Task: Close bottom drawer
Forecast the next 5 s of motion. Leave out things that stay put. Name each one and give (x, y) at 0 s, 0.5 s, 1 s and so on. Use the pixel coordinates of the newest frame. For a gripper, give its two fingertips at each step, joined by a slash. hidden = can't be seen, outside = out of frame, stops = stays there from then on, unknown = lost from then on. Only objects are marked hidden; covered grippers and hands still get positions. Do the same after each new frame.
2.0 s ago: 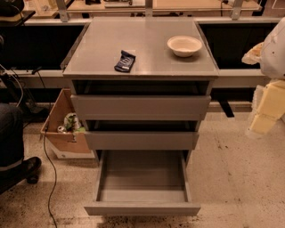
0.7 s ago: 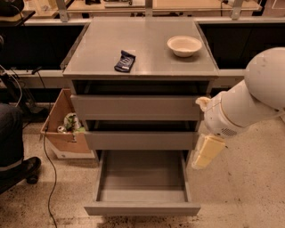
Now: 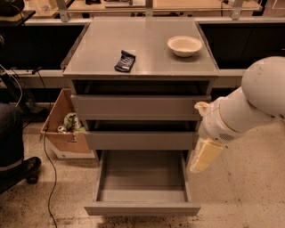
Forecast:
robot gripper with yellow fingers: (195, 106)/(194, 171) (189, 123)/(186, 185) (183, 138)/(179, 198) (177, 151)/(173, 209) (172, 157)/(169, 215) (168, 158)/(164, 213) (163, 160)/(158, 212) (159, 162)/(153, 212) (155, 164)/(148, 212) (153, 165)/(147, 211) (151, 165)/(144, 210)

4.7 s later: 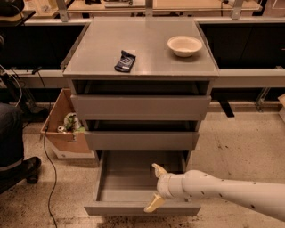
grey bottom drawer: (142, 183) (142, 183) (142, 183) (142, 183) (142, 183) (142, 183) (142, 183) (142, 182) (142, 177) (142, 176) (142, 175)
robot gripper with yellow fingers: (153, 165)/(146, 211) (151, 165)/(143, 209) (149, 167)/(142, 209) (149, 172)/(143, 213) (149, 176)/(143, 215) (149, 177)/(143, 215) (148, 177)/(142, 215) (145, 179)/(140, 208) (143, 183)/(139, 201) (142, 177)/(137, 199) (140, 171)/(135, 196)

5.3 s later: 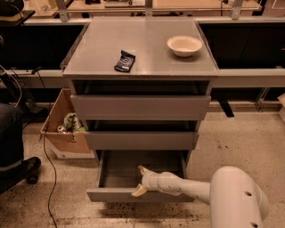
grey bottom drawer: (142, 174) (142, 166) (142, 161) (142, 160) (142, 160) (142, 159) (142, 158) (142, 155) (142, 153) stops
robot gripper with yellow fingers: (139, 167)/(133, 195) (135, 173)/(133, 183) (135, 178)/(134, 181) (136, 182)/(136, 184) (137, 180)/(136, 183) (138, 177)/(137, 179) (137, 173)/(136, 175) (133, 170)/(133, 172) (128, 165)/(127, 167) (125, 162)/(124, 165) (129, 165)/(128, 167)

